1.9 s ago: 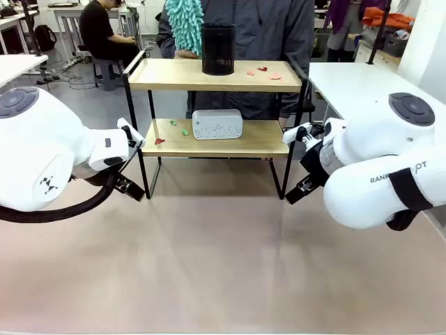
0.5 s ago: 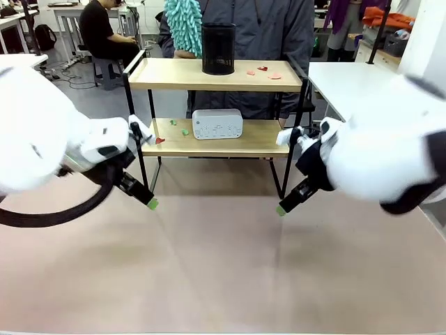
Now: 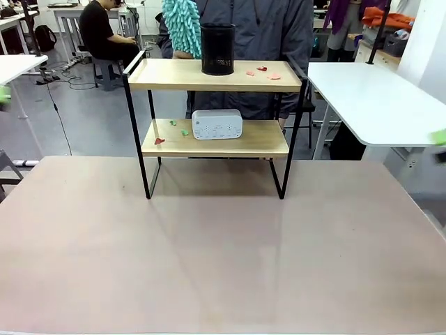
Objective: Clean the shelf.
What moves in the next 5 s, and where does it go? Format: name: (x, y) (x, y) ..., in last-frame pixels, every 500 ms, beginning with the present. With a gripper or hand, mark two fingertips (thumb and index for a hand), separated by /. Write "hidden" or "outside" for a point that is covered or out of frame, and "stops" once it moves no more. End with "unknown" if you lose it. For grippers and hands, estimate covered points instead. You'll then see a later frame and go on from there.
turquoise microfiber duster: (182, 21) (178, 20) (130, 21) (107, 58) (104, 61) (100, 59) (99, 57) stops
hand on the left: (185, 49)/(193, 57) (181, 48)/(189, 56) (159, 43)/(169, 53) (141, 41)/(127, 43) (138, 43)/(123, 44) (135, 43)/(121, 43) (135, 41)/(120, 42) stops
robot's left gripper: outside outside outside outside outside outside outside (7, 54)/(14, 90) (36, 43)/(50, 82) (40, 38)/(58, 81) (51, 51)/(65, 94)

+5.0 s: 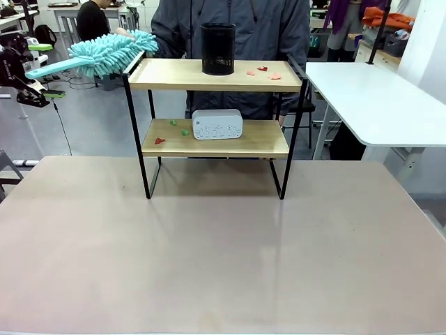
turquoise microfiber duster: (97, 55) (96, 55) (96, 54) (95, 54) (94, 54) (78, 45) (58, 35) (37, 24) (25, 19) (67, 45) (104, 89)
black mesh pen holder: (218, 49) (218, 49) (218, 49) (218, 49) (218, 49) (218, 49) (218, 49) (218, 49) (218, 49) (218, 49) (223, 41)
hand on the left: (134, 38)/(118, 40) (134, 38)/(118, 40) (132, 48)/(119, 51) (130, 65)/(119, 70) (127, 82)/(120, 89) (136, 95)/(130, 103) (148, 108)/(142, 116) (159, 121)/(154, 128) (175, 128)/(171, 136) (189, 127)/(185, 135) (195, 125)/(191, 134)
hand on the right: (275, 131)/(277, 139) (275, 131)/(277, 139) (274, 131)/(276, 139) (271, 131)/(274, 139) (269, 131)/(272, 139) (267, 130)/(269, 138) (265, 129)/(267, 137) (263, 128)/(265, 136) (246, 75)/(244, 84) (237, 28)/(224, 47) (244, 26)/(227, 53)
robot's left gripper: (51, 51)/(65, 94) (61, 61)/(69, 87) (65, 68)/(70, 82) (67, 73)/(69, 79) (66, 73)/(68, 78) outside outside outside outside outside outside

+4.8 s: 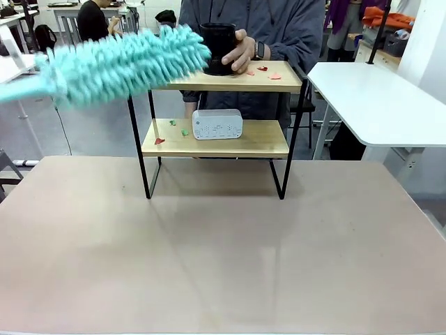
turquoise microfiber duster: (108, 70) (97, 117) (86, 164) (85, 176) (85, 176) (85, 176) (116, 128) (136, 73) (137, 44) (141, 51) (145, 58)
black mesh pen holder: (217, 49) (231, 29) (245, 10) (238, 4) (223, 5) (221, 7) (225, 4) (236, 2) (249, 1) stops
hand on the left: (194, 126)/(190, 134) (195, 125)/(191, 134) (196, 125)/(192, 133) (183, 127)/(179, 135) (173, 129)/(169, 138) (170, 131)/(166, 140) (173, 131)/(169, 139) (183, 129)/(179, 138) (192, 128)/(188, 137) stops
hand on the right: (242, 32)/(223, 61) (248, 18)/(232, 41) (255, 3)/(241, 20) (246, 0)/(232, 15) (230, 0)/(216, 16) (227, 0)/(215, 17) (232, 0)/(218, 12) (245, 0)/(231, 8) (259, 0)/(245, 6) stops
robot's left gripper: outside outside outside outside outside outside outside (75, 69)/(77, 76) (77, 73)/(78, 79) (113, 63)/(111, 69) (125, 85)/(121, 89)

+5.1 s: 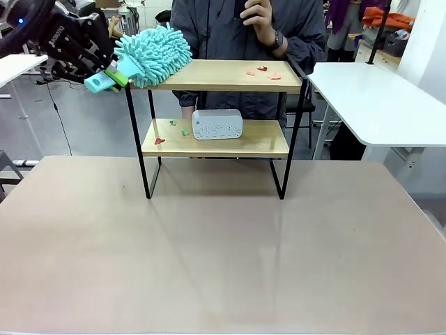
turquoise microfiber duster: (146, 59) (174, 62) (201, 65) (215, 67) (209, 69) (202, 71) (169, 74) (94, 78) (19, 82) (17, 74) (17, 73)
black mesh pen holder: (249, 1) (249, 1) (249, 1) (248, 1) (248, 2) (248, 2) (247, 5) (245, 11) (242, 17) (243, 41) (243, 46)
small pink paper scrap: (251, 73) (251, 73) (255, 73) (269, 85) (260, 131) (252, 178) (247, 205) stops
dark red paper scrap: (262, 68) (262, 68) (266, 69) (283, 80) (289, 122) (295, 164) (299, 189) stops
larger pink paper scrap: (275, 77) (275, 77) (276, 77) (279, 86) (275, 128) (271, 169) (269, 193) stops
hand on the right: (259, 0)/(245, 6) (259, 0)/(245, 6) (259, 0)/(244, 6) (258, 0)/(244, 6) (258, 0)/(244, 7) (258, 0)/(243, 8) (257, 0)/(243, 11) (255, 2)/(243, 19) (253, 3)/(243, 27) (261, 27)/(250, 52) (232, 88)/(220, 94)
robot's left gripper: (127, 85)/(123, 89) (150, 94)/(146, 98) (171, 88)/(167, 92) (178, 90)/(174, 93) (138, 95)/(137, 99) (115, 84)/(115, 89) (68, 61)/(70, 67) outside outside outside outside

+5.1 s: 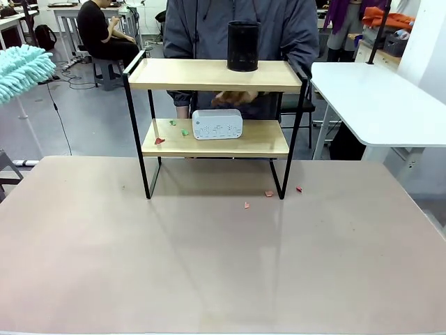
turquoise microfiber duster: (17, 73) (17, 73) (17, 73) (47, 113) (78, 153) (102, 169) (117, 150) (135, 139) (147, 140) (152, 142) (155, 151)
white rectangular clock: (217, 124) (222, 118) (219, 42) (221, 28) (224, 13) (228, 4) (235, 2) (242, 1) stops
hand on the left: (187, 128)/(183, 136) (183, 127)/(179, 135) (178, 129)/(174, 137) outside outside outside outside outside outside (194, 128)/(190, 137) (194, 128)/(190, 136)
hand on the right: (224, 103)/(213, 103) (233, 105)/(224, 120) (231, 36)/(223, 46) (230, 22)/(221, 31) (229, 8)/(219, 15) (232, 0)/(220, 5) (239, 0)/(228, 3) (247, 0)/(235, 1) stops
robot's left gripper: outside outside outside outside outside (11, 236)/(12, 240) (48, 195)/(47, 199) (114, 180)/(111, 183) (141, 174)/(137, 177) (149, 191)/(145, 192) (153, 202)/(149, 204)

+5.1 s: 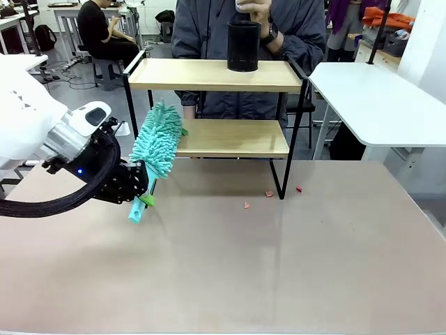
turquoise microfiber duster: (156, 154) (174, 177) (162, 201) (143, 226) (66, 152) (43, 147) (80, 165) (116, 184) (140, 184) (145, 158) (145, 138)
green paper scrap: (185, 132) (220, 153) (251, 189) (282, 228) stops
robot's left gripper: (154, 204)/(149, 206) (155, 223)/(151, 225) (93, 283)/(92, 285) (39, 260)/(40, 263) outside outside outside outside (96, 210)/(93, 211) (103, 204)/(100, 205) (121, 183)/(117, 184)

